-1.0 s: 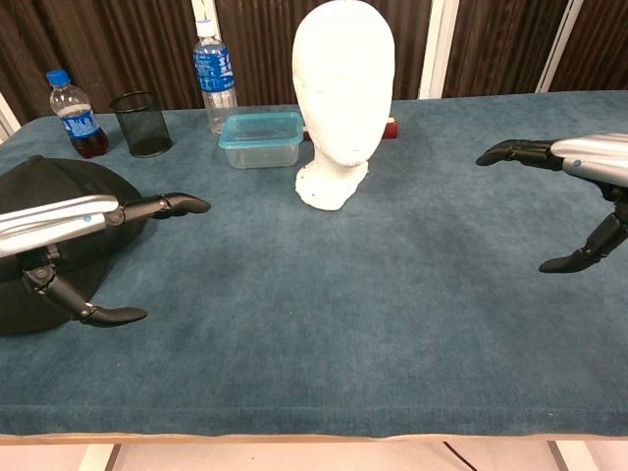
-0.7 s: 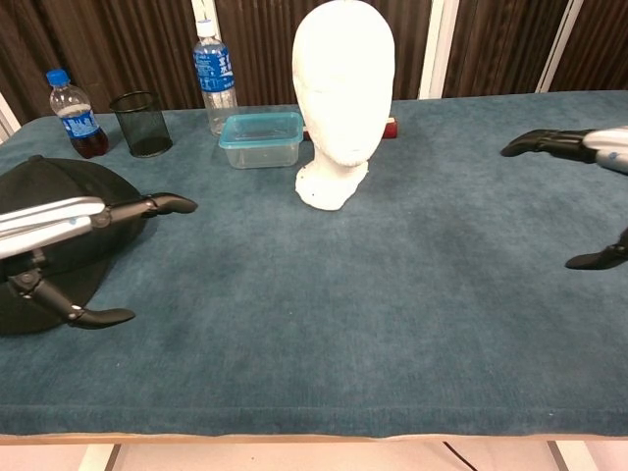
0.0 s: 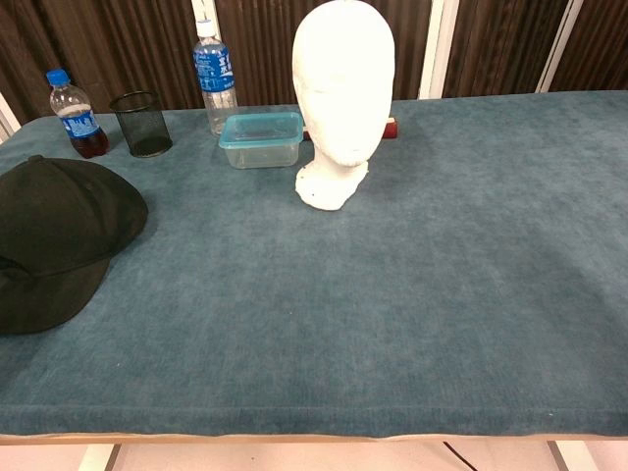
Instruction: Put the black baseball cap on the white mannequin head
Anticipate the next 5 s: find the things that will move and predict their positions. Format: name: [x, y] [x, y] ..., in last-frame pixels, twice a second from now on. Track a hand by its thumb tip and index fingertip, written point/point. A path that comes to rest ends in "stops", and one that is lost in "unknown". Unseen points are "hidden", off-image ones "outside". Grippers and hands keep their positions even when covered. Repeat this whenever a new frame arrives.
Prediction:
black baseball cap: [55, 240] [55, 240] [56, 241] [65, 228] [73, 163] [59, 34] hidden [235, 0] [317, 0] [345, 25] [347, 44]
left robot hand: [0, 348]/[25, 275] [0, 343]/[24, 289] [12, 328]/[27, 288] [25, 300]/[29, 280] [22, 210]/[5, 177] outside outside outside [289, 41]/[280, 18] [296, 79]/[305, 27] [221, 126]/[253, 9]

